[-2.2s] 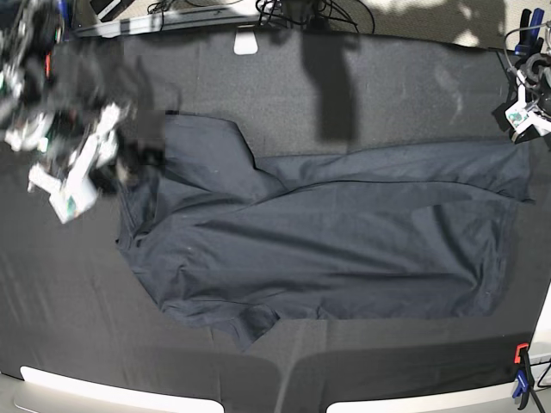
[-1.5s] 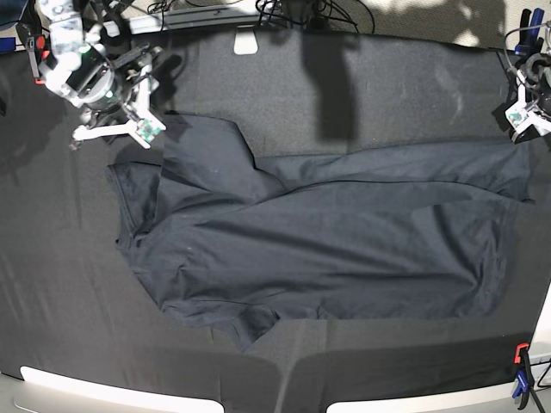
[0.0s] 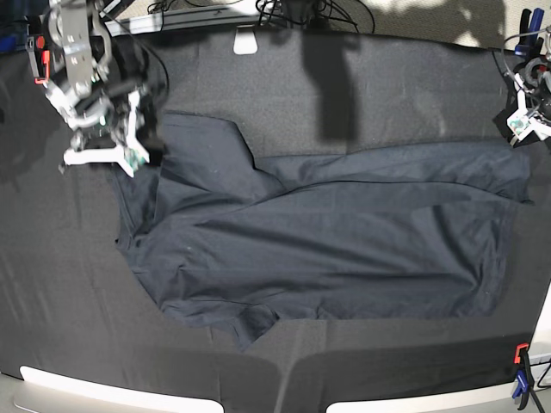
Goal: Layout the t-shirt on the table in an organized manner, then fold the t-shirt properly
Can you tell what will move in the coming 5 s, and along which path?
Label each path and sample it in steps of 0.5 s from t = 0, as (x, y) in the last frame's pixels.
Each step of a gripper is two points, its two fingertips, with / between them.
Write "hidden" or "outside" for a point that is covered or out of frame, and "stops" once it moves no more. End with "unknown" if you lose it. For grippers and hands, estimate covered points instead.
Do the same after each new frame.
dark grey t-shirt: (315, 232) (315, 233) (315, 233) (307, 221) (294, 191) stops
robot's left gripper: (516, 146)/(516, 146) (516, 146)/(516, 146) (517, 146)/(517, 145) (512, 119)/(512, 119) (517, 108)/(517, 108) (516, 111)/(515, 109) (528, 149)/(522, 138) (525, 218)/(511, 208) (520, 287)/(508, 287) (506, 282)/(495, 285) (484, 273)/(472, 275)
robot's right gripper: (135, 157)/(120, 171) (157, 168)/(144, 185) (147, 174)/(135, 189) (112, 133)/(112, 134) (112, 99)/(112, 100) (116, 88)/(110, 95) (116, 97)/(110, 105) (147, 159)/(121, 175) (183, 239)/(157, 245) (185, 257)/(159, 263) (187, 255)/(161, 261)

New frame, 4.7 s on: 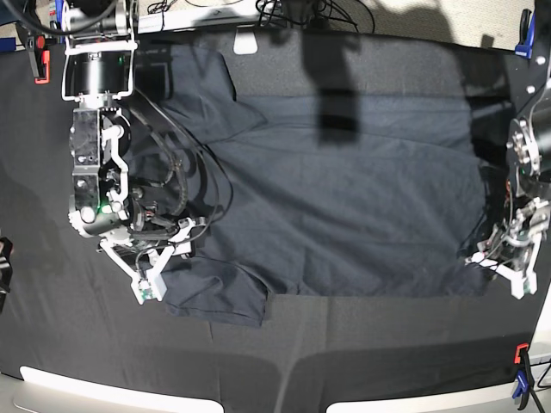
robot's left gripper: (500, 277)/(488, 280) (490, 268)/(478, 271) (476, 269)/(476, 270) (476, 270)/(476, 270) (476, 270)/(476, 270) (462, 293)/(461, 293) (480, 268)/(480, 268) (511, 245)/(510, 245) stops
robot's right gripper: (187, 255)/(161, 262) (187, 254)/(161, 261) (191, 273)/(161, 281) (168, 302)/(142, 301) (155, 268)/(136, 267) (145, 294)/(141, 294) (164, 276)/(161, 277) (164, 254)/(161, 255) (164, 296)/(138, 297) (172, 273)/(150, 271) (154, 277)/(152, 278)

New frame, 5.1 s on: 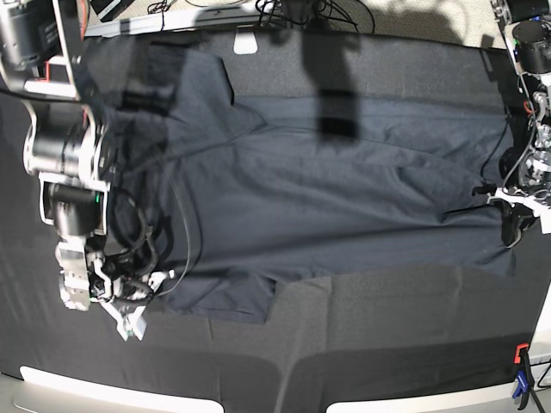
dark grey t-shirt: (291, 183) (293, 182) (294, 169) (287, 164) (281, 158) stops
robot's left gripper: (509, 246)/(509, 246) (511, 248)/(510, 248) (509, 246)/(509, 246) (522, 220)/(522, 220) (526, 197)/(523, 196) (544, 228)/(528, 226) (518, 236)/(502, 233) (518, 234)/(502, 231) (518, 234)/(501, 231) (518, 234)/(501, 231) (511, 228)/(496, 223)
robot's right gripper: (151, 284)/(149, 284) (155, 265)/(153, 266) (121, 235)/(119, 236) (121, 204)/(119, 205) (124, 176)/(115, 179) (142, 252)/(116, 257) (175, 288)/(152, 288) (181, 264)/(159, 265) (177, 271)/(175, 271) (189, 303)/(187, 304) (195, 291)/(195, 291)

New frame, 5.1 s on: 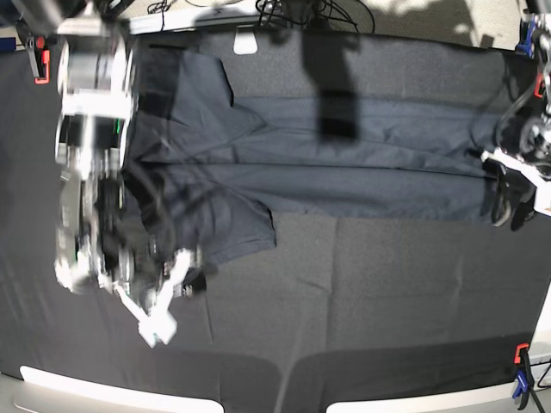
robot's left gripper: (508, 226)/(492, 220) (460, 176)/(441, 164) (301, 100)/(287, 80) (279, 131)/(266, 113) (444, 214)/(423, 207) (526, 207)/(509, 205) (527, 207)/(510, 204) (531, 211)/(514, 208) (529, 201)/(513, 198) (518, 200)/(503, 196) (518, 200)/(503, 197)
robot's right gripper: (195, 283)/(195, 283) (133, 209)/(132, 209) (51, 177)/(50, 177) (82, 120)/(82, 120) (122, 80)/(101, 81) (184, 75)/(160, 78) (167, 75)/(159, 75) (161, 115)/(161, 115) (169, 136)/(169, 136) (128, 72)/(103, 76) (162, 84)/(138, 85)

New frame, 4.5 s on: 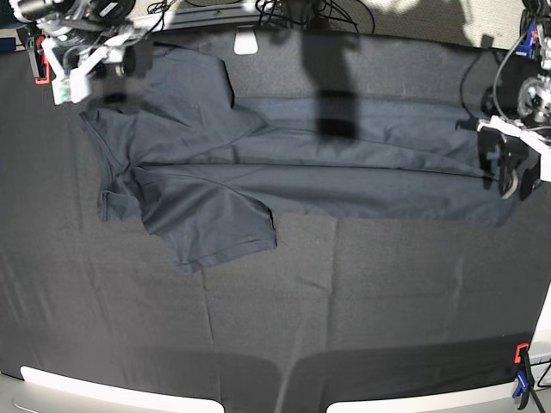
dark grey t-shirt: (281, 159) (281, 159) (281, 159) (284, 162) (288, 165) (288, 167) stops
robot's right gripper: (128, 72)/(103, 76) (162, 84)/(138, 85) (183, 73)/(167, 75) (184, 88)/(184, 88) (161, 214)/(161, 214) (195, 241)/(195, 241) (172, 282)/(171, 282) (188, 266)/(187, 266) (218, 296)/(193, 297) (223, 235)/(198, 241) (220, 179)/(199, 195)

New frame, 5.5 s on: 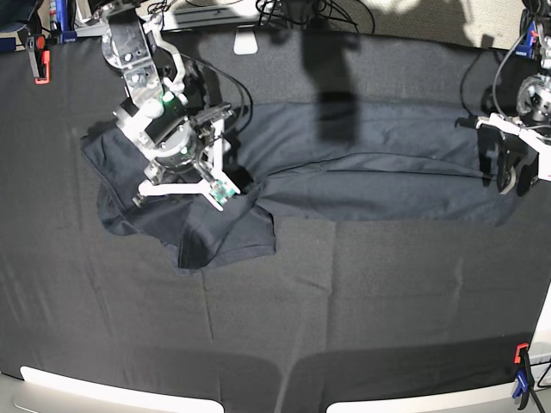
robot's right gripper: (215, 181)/(198, 197) (210, 198)/(194, 214) (221, 187)/(204, 204) (218, 198)/(203, 214) (204, 199)/(195, 206) (237, 177)/(228, 186) (237, 195)/(219, 212) (213, 195)/(197, 212) (200, 207)/(198, 208) (246, 149)/(244, 151) (309, 160)/(304, 164)

